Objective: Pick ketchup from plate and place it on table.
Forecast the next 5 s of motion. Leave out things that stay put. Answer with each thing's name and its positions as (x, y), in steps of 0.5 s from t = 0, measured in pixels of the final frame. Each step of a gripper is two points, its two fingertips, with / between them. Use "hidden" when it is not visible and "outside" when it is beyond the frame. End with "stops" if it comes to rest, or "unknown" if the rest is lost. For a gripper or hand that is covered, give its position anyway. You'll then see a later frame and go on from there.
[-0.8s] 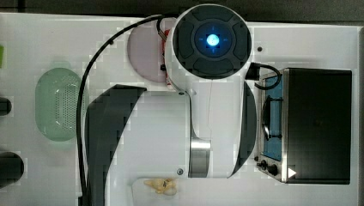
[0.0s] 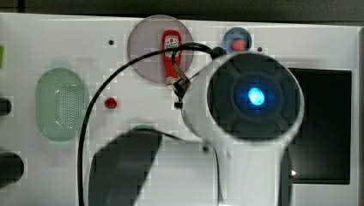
gripper: (212, 128)/(186, 96) (189, 102)/(167, 79) (183, 89)/(158, 76) (184, 72)/(160, 67) (185, 62)/(162, 59) (183, 58)/(161, 55) (182, 56)/(167, 55) (183, 52)/(167, 50) (185, 56)/(166, 53) (201, 54)/(177, 49) (211, 92)/(191, 86)

